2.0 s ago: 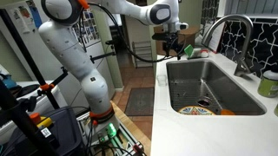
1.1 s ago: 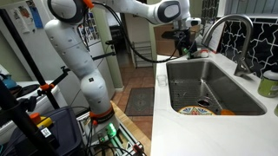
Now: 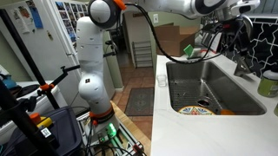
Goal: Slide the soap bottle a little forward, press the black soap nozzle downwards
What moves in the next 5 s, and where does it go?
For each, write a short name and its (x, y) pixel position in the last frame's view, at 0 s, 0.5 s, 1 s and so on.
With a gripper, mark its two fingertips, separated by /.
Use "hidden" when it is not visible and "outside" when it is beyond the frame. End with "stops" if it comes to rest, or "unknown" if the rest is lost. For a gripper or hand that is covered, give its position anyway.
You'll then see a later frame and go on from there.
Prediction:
gripper: (244, 55)/(232, 52) (258, 68)/(250, 61) (273, 61)/(264, 56) outside/(273, 58) outside/(276, 63) outside/(276, 63) (276, 64)/(276, 63) (276, 64)/(274, 63) (275, 65)/(273, 64) (274, 66)/(273, 65) (276, 68)/(270, 64)

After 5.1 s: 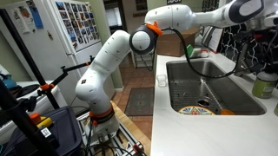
gripper: (276, 68)/(270, 64) outside/(271, 55) (276, 60)/(273, 57) (275, 60)/(275, 60) (274, 61)/(274, 61) (275, 61)/(275, 61) (275, 61)/(275, 61) (276, 61)/(276, 61) (276, 62)/(276, 62) outside outside

